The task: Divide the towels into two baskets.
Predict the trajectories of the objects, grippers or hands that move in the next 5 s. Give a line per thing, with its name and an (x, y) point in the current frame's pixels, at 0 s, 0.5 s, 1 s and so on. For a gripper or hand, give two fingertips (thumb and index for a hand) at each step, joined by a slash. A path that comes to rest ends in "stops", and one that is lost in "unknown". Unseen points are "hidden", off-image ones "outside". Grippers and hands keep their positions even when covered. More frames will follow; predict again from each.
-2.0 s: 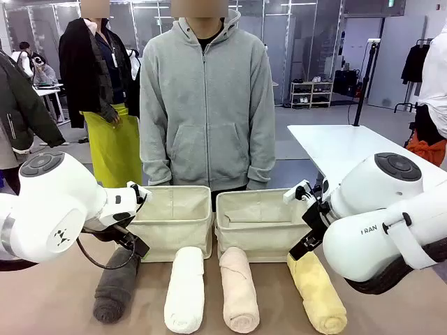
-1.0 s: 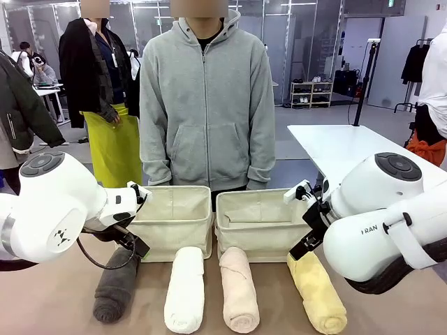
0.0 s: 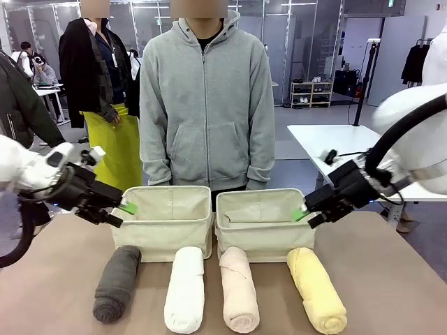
hand on the left: outside outside outside outside (178, 166)/(170, 174) (185, 174)/(172, 189) (182, 174)/(168, 190) (177, 173)/(164, 189) (172, 173)/(161, 191) (172, 175)/(162, 193) (173, 176)/(162, 195)
robot's left gripper: (138, 214)/(124, 224) (82, 197)/(82, 221) outside outside outside outside outside (17, 211)/(7, 234) (72, 235)/(52, 247) (99, 256)/(73, 262) (119, 274)/(90, 279)
robot's right gripper: (309, 227)/(292, 221) (365, 216)/(364, 190) outside outside stops

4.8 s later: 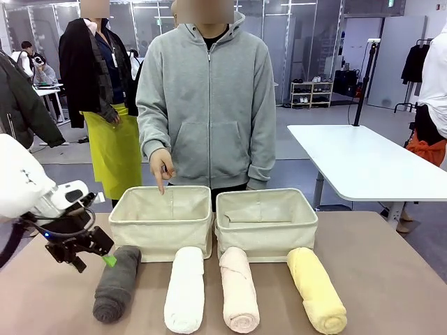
dark gray rolled towel: (117, 283) (117, 283) (119, 283) (120, 282) (113, 278) (102, 271) (91, 264) (108, 231) (141, 200) (158, 199) (164, 209)
robot's left gripper: (112, 266)/(84, 271) (124, 283)/(95, 286) (130, 289)/(103, 292) (130, 290)/(112, 292) (123, 276)/(107, 275) (85, 276)/(82, 264) (84, 277)/(83, 265) (94, 248)/(96, 233) (137, 205)/(143, 192) (150, 202)/(158, 192) (156, 216)/(163, 206)

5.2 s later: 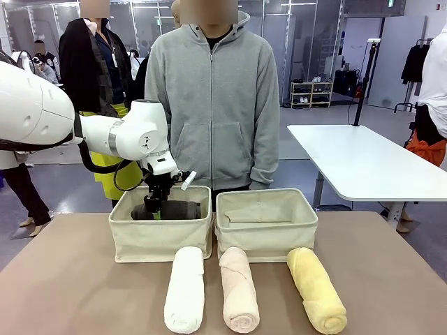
dark gray rolled towel: (166, 213) (163, 226) stops
hand on the left: outside outside outside outside outside outside outside outside (175, 186)/(167, 193) (184, 171)/(169, 187) (186, 173)/(172, 190)
robot's left gripper: (157, 218)/(165, 207) (157, 217)/(167, 202) (156, 217)/(166, 201) (158, 217)/(168, 201) (147, 201)/(153, 187) (93, 218)/(103, 211) (16, 244)/(31, 250) outside outside outside outside/(10, 278)

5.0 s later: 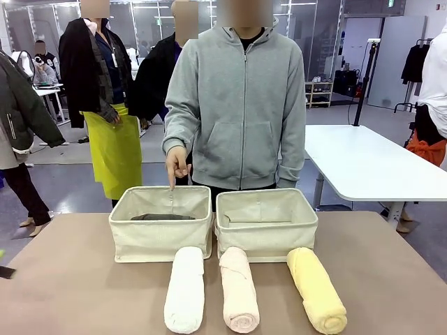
white rolled towel: (185, 289) (185, 289) (185, 289) (185, 289) (186, 289) (191, 289) (194, 288) (190, 272) (148, 242) (125, 232) (132, 213)
hand on the left: (186, 173)/(172, 190) (184, 172)/(170, 190) (177, 172)/(166, 189) (170, 174)/(160, 191) (166, 175)/(157, 194) stops
robot's left gripper: outside/(10, 278) (86, 248)/(79, 272) (151, 254)/(132, 274) (184, 269)/(160, 288) (192, 278)/(166, 296) (207, 280)/(181, 299) (207, 286)/(189, 298) (199, 271)/(187, 279) (155, 245)/(144, 245) (120, 239)/(118, 232) (120, 240)/(119, 231)

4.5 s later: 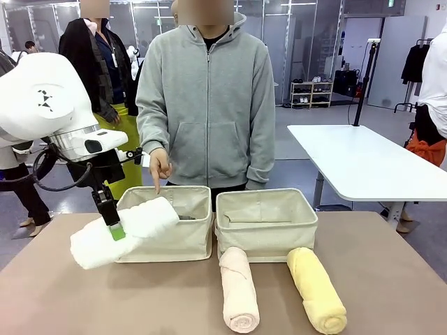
white rolled towel: (125, 232) (132, 213) (138, 193) (147, 201) (156, 208) (163, 215) (163, 219) hidden hidden hidden hidden
robot's left gripper: (120, 239)/(118, 232) (120, 240)/(119, 231) (131, 198)/(134, 190) (152, 202)/(155, 194) (157, 219)/(161, 211) (155, 218)/(161, 204) (154, 207)/(160, 191) (156, 212)/(162, 197) (157, 205)/(162, 190) (129, 179)/(130, 174) (41, 201)/(49, 212)

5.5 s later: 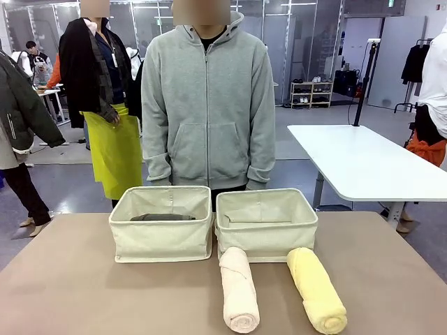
hand on the left: outside outside (177, 166)/(168, 177) (182, 171)/(168, 189) (182, 173)/(168, 191) (177, 172)/(164, 191) (171, 171)/(159, 190) (166, 171)/(154, 191) (165, 173)/(154, 192) (167, 174)/(157, 194) (170, 174)/(159, 195)
robot's right gripper: outside outside outside outside outside outside outside outside (406, 252)/(394, 228) (361, 261)/(338, 242) (337, 277)/(308, 266)

